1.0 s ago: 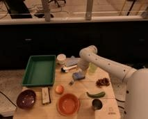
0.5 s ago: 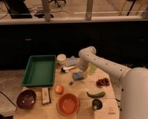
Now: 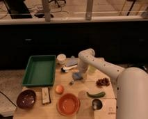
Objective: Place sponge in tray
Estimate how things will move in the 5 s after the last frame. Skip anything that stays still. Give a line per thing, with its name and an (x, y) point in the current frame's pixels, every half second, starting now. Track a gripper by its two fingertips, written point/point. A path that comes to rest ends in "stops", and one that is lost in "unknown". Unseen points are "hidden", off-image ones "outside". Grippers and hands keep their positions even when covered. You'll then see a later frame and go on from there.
blue sponge: (78, 76) (76, 75) (74, 74) (71, 73) (69, 72) (67, 71) (65, 70) (62, 69) (60, 68) (59, 68) (57, 68)
robot gripper: (77, 71)/(84, 81) (75, 70)/(81, 80) (72, 70)/(78, 79) (70, 69)/(75, 78) (67, 69)/(73, 77) (65, 68)/(70, 75) (63, 67)/(67, 74) (60, 67)/(64, 73) (58, 66)/(62, 72) (56, 66)/(61, 71) (55, 66)/(59, 71)

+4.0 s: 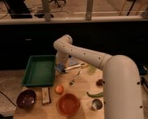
blue sponge: (60, 68) (59, 68) (57, 68) (56, 68) (55, 68) (53, 68) (52, 68) (50, 68) (49, 68) (48, 68) (46, 68)
robot gripper: (58, 66)/(62, 72) (56, 66)/(61, 71) (55, 66)/(59, 71) (53, 66)/(58, 71) (52, 66)/(57, 71) (51, 66)/(56, 70) (49, 66)/(55, 70) (48, 66)/(54, 70) (46, 66)/(52, 70) (45, 66)/(51, 69) (43, 66)/(50, 69)

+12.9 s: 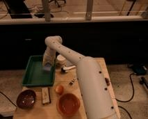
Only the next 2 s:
blue sponge: (47, 67) (48, 67) (46, 67) (49, 71) (49, 71)
robot gripper: (44, 66)/(52, 68) (44, 66)/(52, 68) (42, 65)/(51, 67) (38, 64)/(55, 66) (38, 64)/(55, 66)

